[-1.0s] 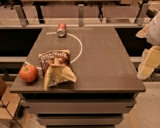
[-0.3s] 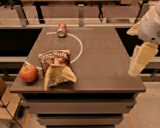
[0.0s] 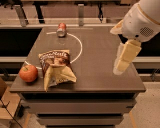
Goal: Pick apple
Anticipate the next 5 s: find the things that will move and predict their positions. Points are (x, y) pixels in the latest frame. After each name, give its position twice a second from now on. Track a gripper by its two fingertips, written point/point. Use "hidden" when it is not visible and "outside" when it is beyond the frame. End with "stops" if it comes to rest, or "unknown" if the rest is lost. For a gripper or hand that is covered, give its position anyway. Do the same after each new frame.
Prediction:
robot gripper: (117, 72)/(111, 32) (94, 70)/(87, 29) (81, 69)/(74, 28) (74, 68)/(67, 28) (68, 66)/(60, 27) (50, 70)/(42, 34) (39, 74)/(31, 41) (33, 78)/(25, 47) (32, 83)/(26, 54) (34, 87)/(29, 59) (33, 89)/(30, 64)

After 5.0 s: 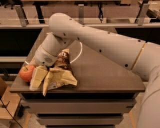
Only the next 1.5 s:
red apple: (28, 73) (26, 76) (26, 71) (26, 65)
robot gripper: (33, 89)/(30, 64) (29, 86)/(27, 68) (28, 79)/(27, 63) (29, 73)/(28, 57)

